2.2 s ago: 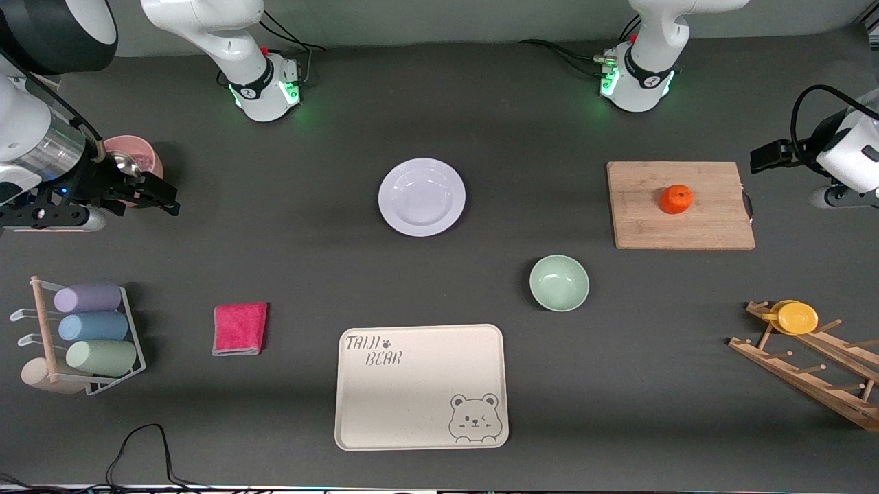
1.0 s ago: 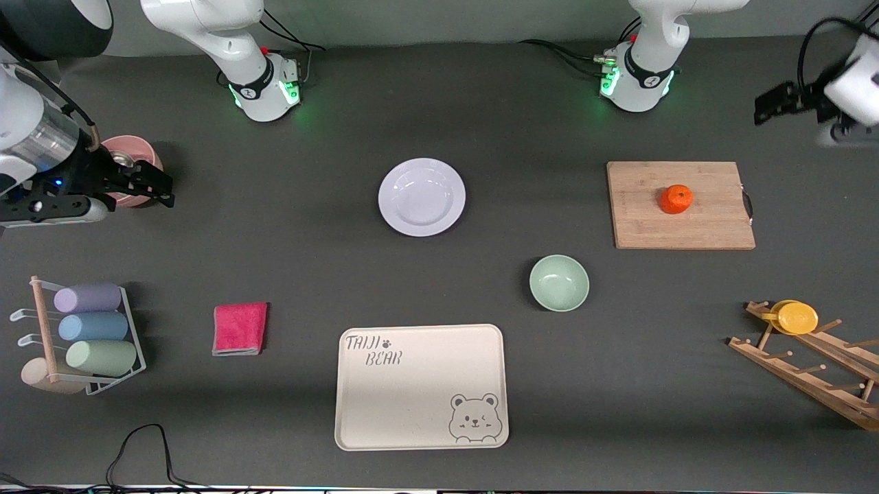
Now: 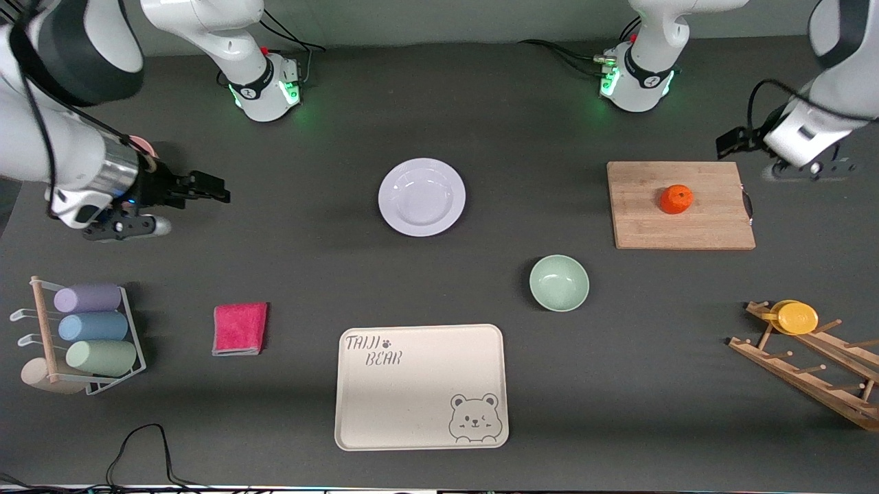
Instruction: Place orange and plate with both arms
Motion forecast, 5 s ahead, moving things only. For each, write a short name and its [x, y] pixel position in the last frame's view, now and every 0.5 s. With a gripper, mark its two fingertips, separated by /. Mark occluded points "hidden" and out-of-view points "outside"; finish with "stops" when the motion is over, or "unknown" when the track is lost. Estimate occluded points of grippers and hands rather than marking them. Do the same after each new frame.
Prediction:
orange: [676, 199] [676, 199] [676, 199] [676, 199] [676, 199] [697, 186] [723, 169] [701, 164] [569, 187] hidden hidden
robot's left gripper: [720, 156]/[768, 155] [687, 186]/[728, 185] [667, 195]/[703, 192] [661, 199]/[697, 197] [665, 200]/[690, 199] [674, 197]/[699, 195] [742, 167]/[778, 165] [694, 160]/[731, 156] [525, 194]/[556, 185] [431, 197]/[459, 191] [410, 198]/[435, 193]
robot's right gripper: [190, 205]/[231, 199] [267, 202]/[302, 195] [297, 198]/[329, 192] [308, 197]/[337, 191] [317, 198]/[341, 188] [313, 203]/[335, 194] [318, 204]/[338, 193] [323, 205]/[342, 194] [326, 205]/[345, 194] stops

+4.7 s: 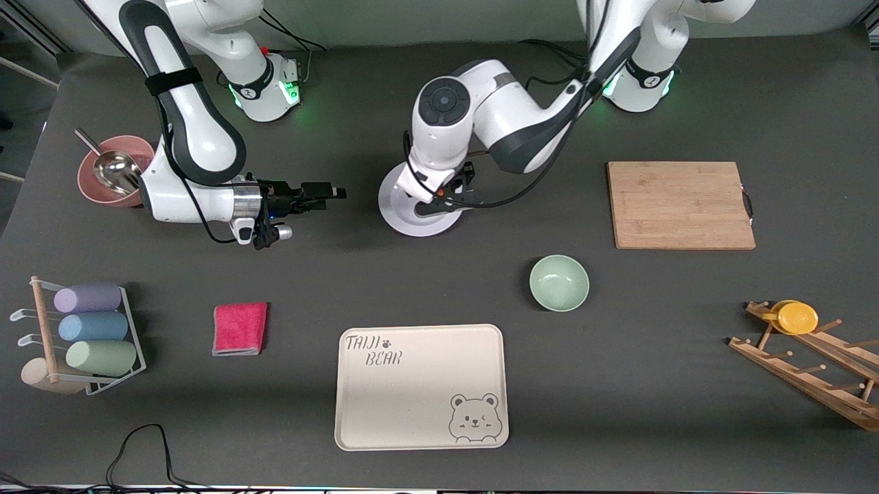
robot's left gripper: [421, 195]/[448, 190] [410, 199]/[434, 194] [409, 197]/[432, 194] [416, 208]/[451, 201] [487, 233]/[531, 225] [634, 243]/[684, 237] [725, 221]/[778, 215] [760, 201]/[816, 191] [772, 192]/[829, 182] [765, 178]/[824, 170] [741, 184]/[798, 179]
robot's right gripper: [327, 204]/[346, 194] [331, 203]/[350, 192] [336, 204]/[353, 191] [349, 206]/[362, 192] [364, 204]/[379, 191] [368, 207]/[382, 193] [376, 209]/[387, 196] [382, 206]/[387, 201] [394, 201]/[395, 199] stops

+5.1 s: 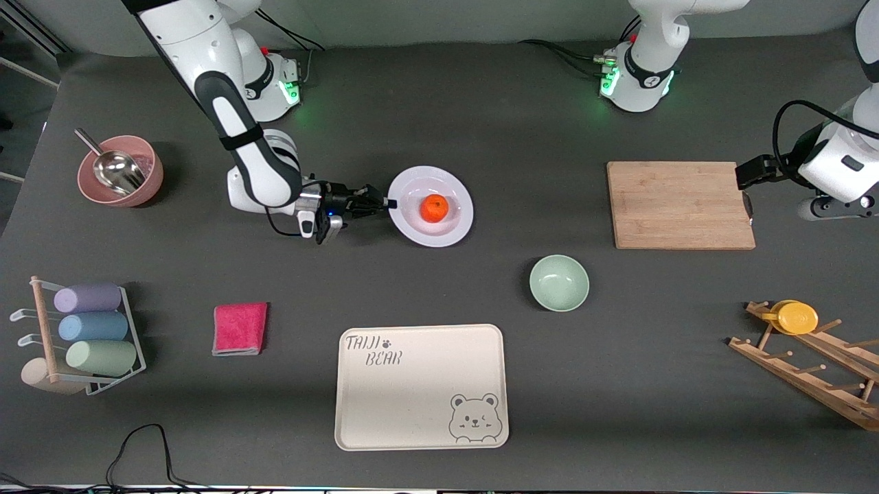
orange: [434, 209] [438, 222] [452, 250] [463, 320] [449, 374] [435, 404] stops
pale lavender plate: [430, 206] [422, 221] [434, 249] [443, 316] [430, 370] [417, 400] stops
robot's right gripper: [396, 205]/[397, 204] [383, 218]/[383, 217] [392, 244]/[392, 243] [396, 307]/[396, 306] [378, 374]/[378, 375] [382, 390]/[382, 390] [383, 390]/[385, 390] [368, 392]/[383, 385] [347, 398]/[368, 383] [295, 379]/[323, 362] [222, 332]/[261, 314]

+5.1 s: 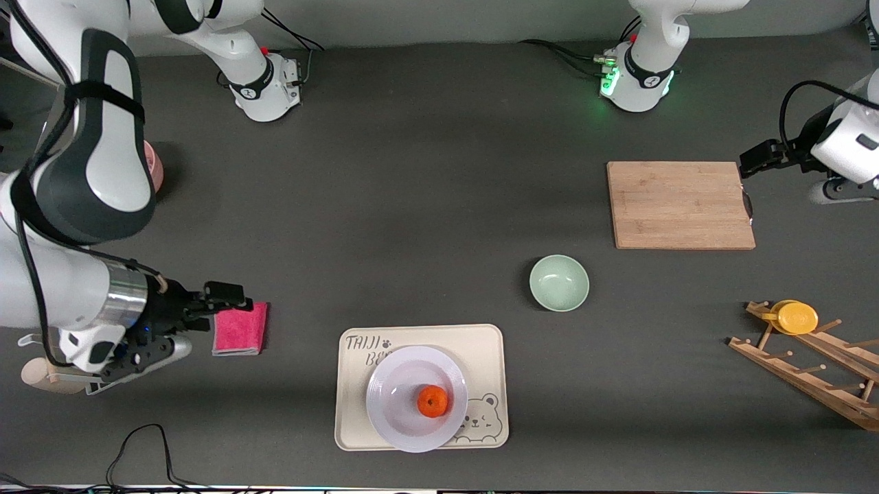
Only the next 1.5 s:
robot's right gripper: [209, 323]/[249, 305] [144, 247]/[192, 236] [125, 183]/[175, 175] [135, 178]/[183, 174]

